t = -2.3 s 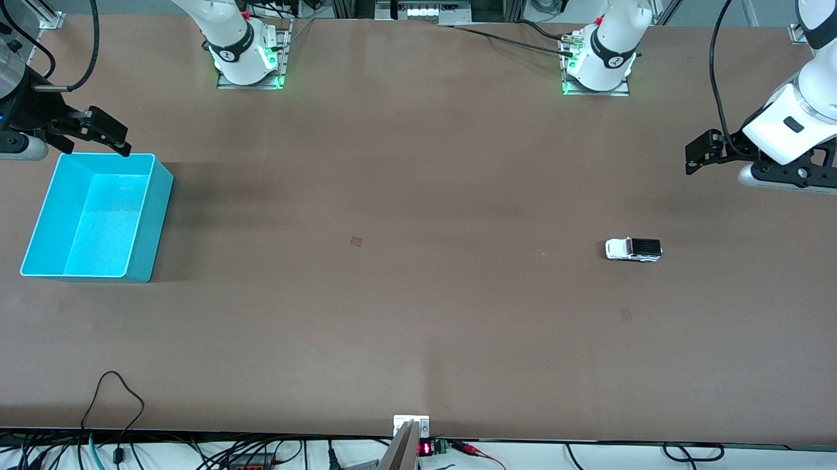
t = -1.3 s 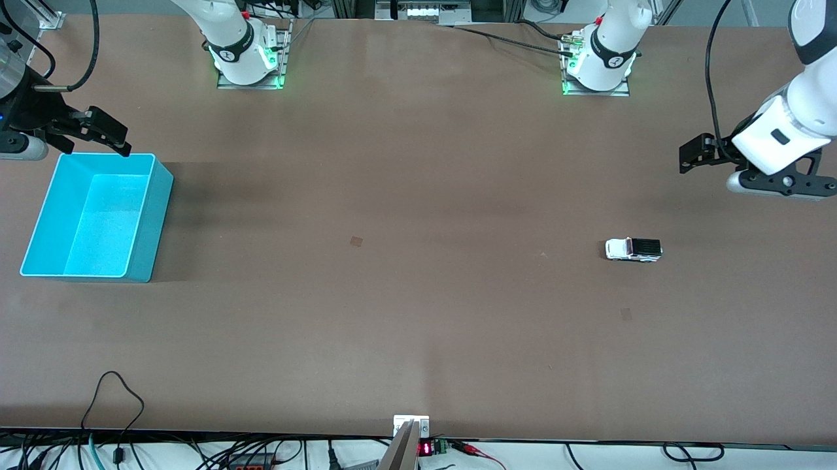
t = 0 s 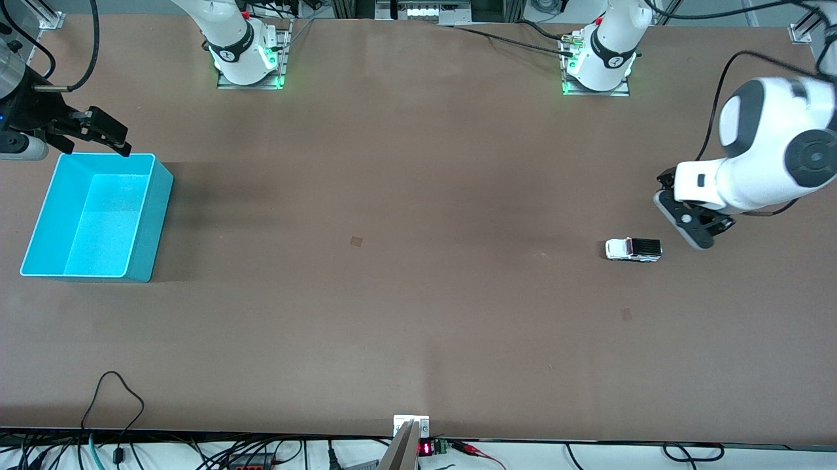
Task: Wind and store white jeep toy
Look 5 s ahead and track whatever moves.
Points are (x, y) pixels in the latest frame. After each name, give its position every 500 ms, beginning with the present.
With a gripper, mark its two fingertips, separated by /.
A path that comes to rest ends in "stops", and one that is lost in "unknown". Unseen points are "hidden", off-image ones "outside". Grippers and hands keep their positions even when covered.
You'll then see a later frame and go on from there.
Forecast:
white toy jeep: (633, 249) (633, 249) (633, 249) (633, 249) (633, 249) (637, 249) (660, 248) (690, 247) (702, 245) (701, 245) (679, 243)
robot's left gripper: (663, 190)/(692, 221) (661, 221)/(675, 255) (642, 226)/(651, 258) (635, 234)/(642, 261) (635, 240)/(639, 257) (636, 240)/(640, 257) (663, 238)/(667, 255) (695, 237)/(699, 254) (704, 237)/(708, 253) (709, 236)/(713, 253) (703, 225)/(708, 250)

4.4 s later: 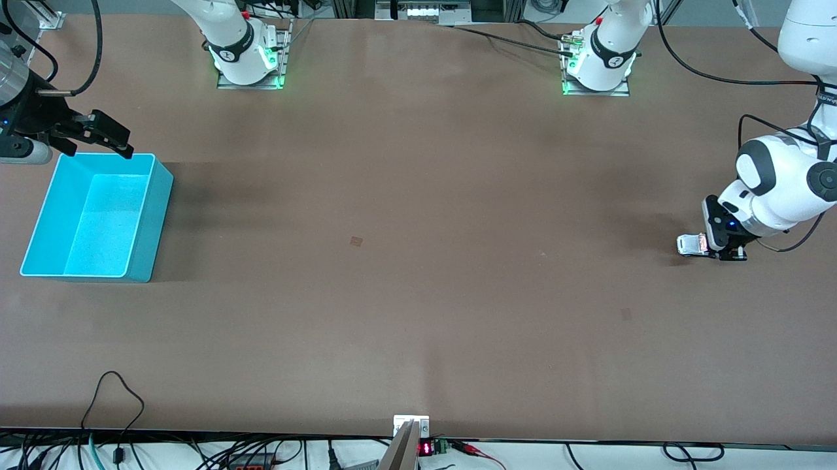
white toy jeep: (705, 245) (683, 243) (662, 241) (639, 239) (561, 240) (484, 242) (405, 243) (329, 246) (275, 247) (255, 247) (255, 247)
robot's left gripper: (708, 236)/(711, 253) (703, 228)/(707, 249) (712, 220)/(718, 253) (727, 219)/(733, 255) (717, 216)/(733, 252) (694, 207)/(725, 238) (672, 216)/(719, 229) (693, 214)/(742, 208) (686, 187)/(735, 184) (682, 183)/(732, 181) (679, 179)/(729, 178)
robot's right gripper: (76, 151)/(128, 154) (76, 151)/(128, 154) (76, 151)/(128, 154) (76, 151)/(128, 154) (76, 151)/(128, 154) (76, 151)/(128, 154) (76, 151)/(128, 154) (76, 151)/(128, 154) (77, 152)/(129, 154) (94, 173)/(143, 154) (158, 222)/(184, 187)

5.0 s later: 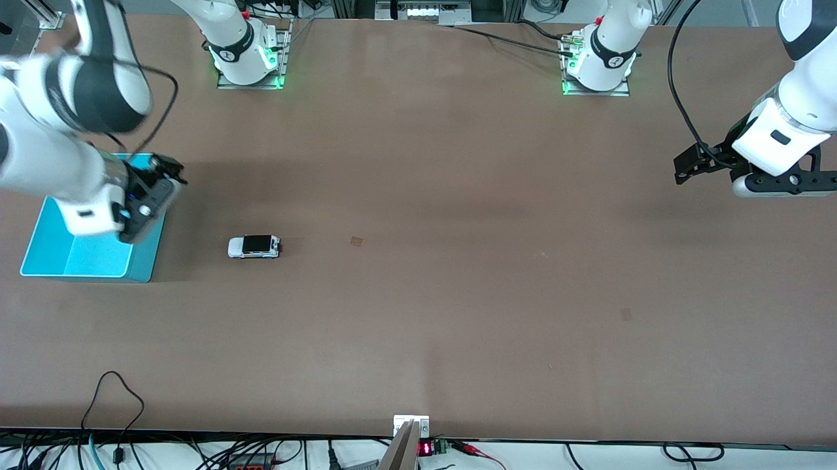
white toy jeep: (255, 247) (255, 247) (255, 247) (255, 247) (255, 247) (255, 247) (253, 249) (219, 247) (157, 233) (118, 216) (119, 210)
robot's right gripper: (154, 218)/(181, 183) (222, 246)/(236, 211) (240, 248)/(253, 216) (243, 254)/(255, 223) (242, 258)/(254, 227) (241, 259)/(254, 228) (246, 256)/(253, 240) (204, 254)/(218, 239) (135, 234)/(155, 225) (94, 215)/(115, 213) (90, 205)/(111, 206)

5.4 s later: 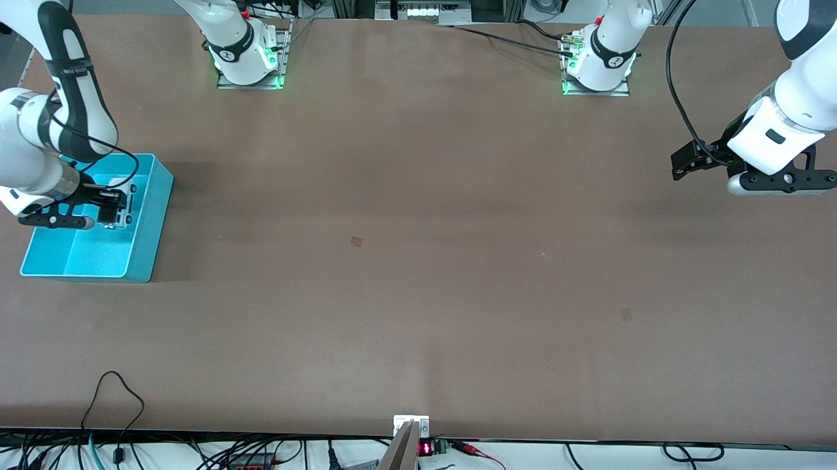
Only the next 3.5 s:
robot's right gripper: (102, 203)/(121, 205) (108, 204)/(127, 206) (104, 204)/(131, 207) (86, 207)/(125, 208) (75, 208)/(121, 205) (75, 209)/(124, 204) (81, 189)/(131, 187) (72, 172)/(124, 173)

